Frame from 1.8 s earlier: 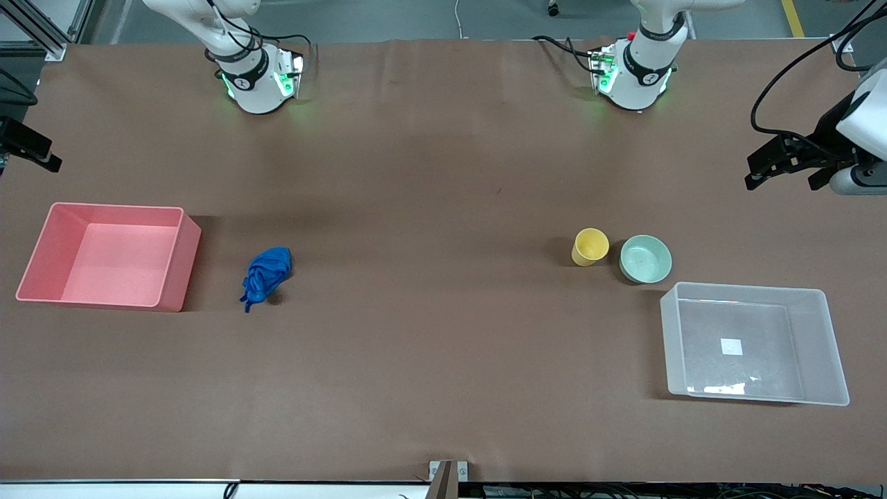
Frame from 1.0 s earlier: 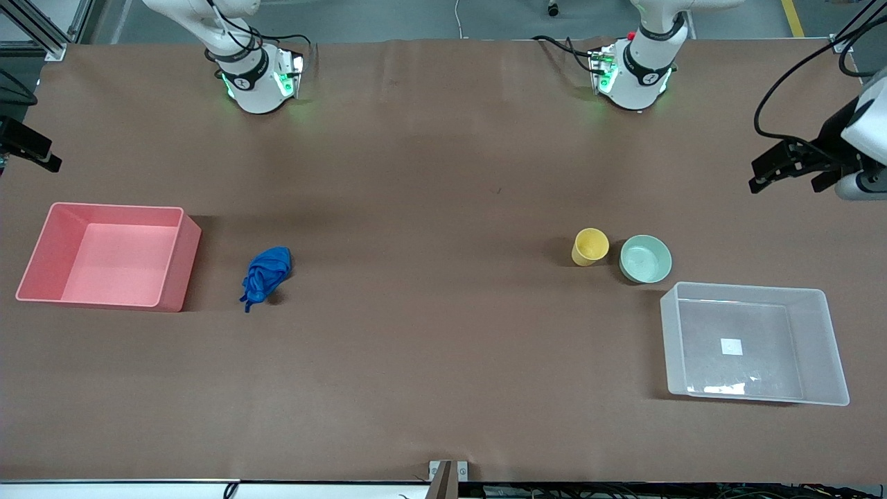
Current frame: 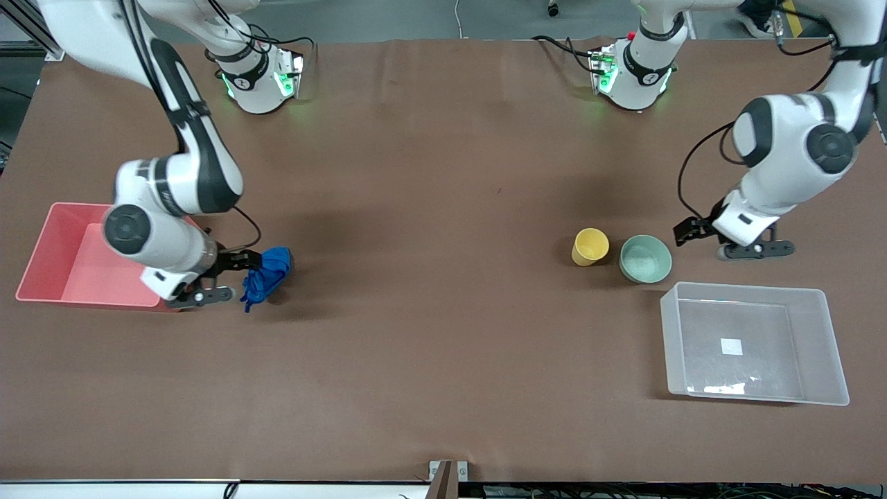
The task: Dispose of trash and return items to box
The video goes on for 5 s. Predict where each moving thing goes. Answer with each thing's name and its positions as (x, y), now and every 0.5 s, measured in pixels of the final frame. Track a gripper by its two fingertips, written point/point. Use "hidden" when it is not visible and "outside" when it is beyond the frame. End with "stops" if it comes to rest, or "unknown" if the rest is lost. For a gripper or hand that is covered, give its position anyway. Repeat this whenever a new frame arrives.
crumpled blue cloth: (266, 276) (266, 276) (266, 276) (209, 264) (150, 253) (105, 248) (129, 252) (143, 258) stops
mint green bowl: (644, 259) (644, 259) (644, 259) (673, 272) (702, 285) (737, 329) (720, 330) stops
robot's left gripper: (679, 243)/(718, 240) (659, 257)/(693, 254) (655, 262)/(672, 260) (672, 251)/(674, 251) (724, 283)/(725, 283) (759, 332)/(761, 332) (740, 330)/(743, 329) (751, 342)/(777, 342) (728, 283)/(773, 286) (632, 240)/(672, 246) (594, 244)/(618, 250)
robot's right gripper: (218, 272)/(257, 266) (238, 285)/(274, 279) (251, 283)/(273, 281) (256, 275)/(262, 275) (150, 261)/(157, 261) (99, 258)/(105, 257) (128, 260)/(135, 259) (106, 274)/(135, 267) (75, 265)/(121, 264) (29, 211)/(82, 218) outside/(53, 168)

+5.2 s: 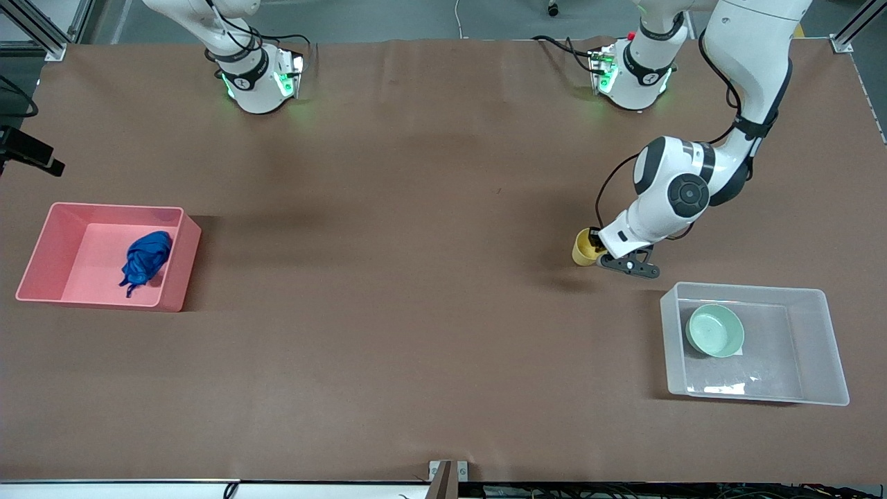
yellow cup: (590, 247) (626, 258) (711, 286) (724, 313) (718, 320) stops
robot's left gripper: (597, 248)/(609, 251) (637, 260)/(638, 260) (738, 296)/(740, 296) (736, 319)/(738, 319) (739, 331)/(762, 334) (781, 289)/(834, 293) (777, 217)/(832, 220) (789, 198)/(847, 200) (783, 194)/(842, 194) (791, 179)/(851, 178) (799, 177)/(860, 175)
robot's right gripper: (4, 164)/(59, 170) outside/(53, 163) outside/(52, 161) outside/(44, 160) outside/(41, 160) outside/(40, 160) stops

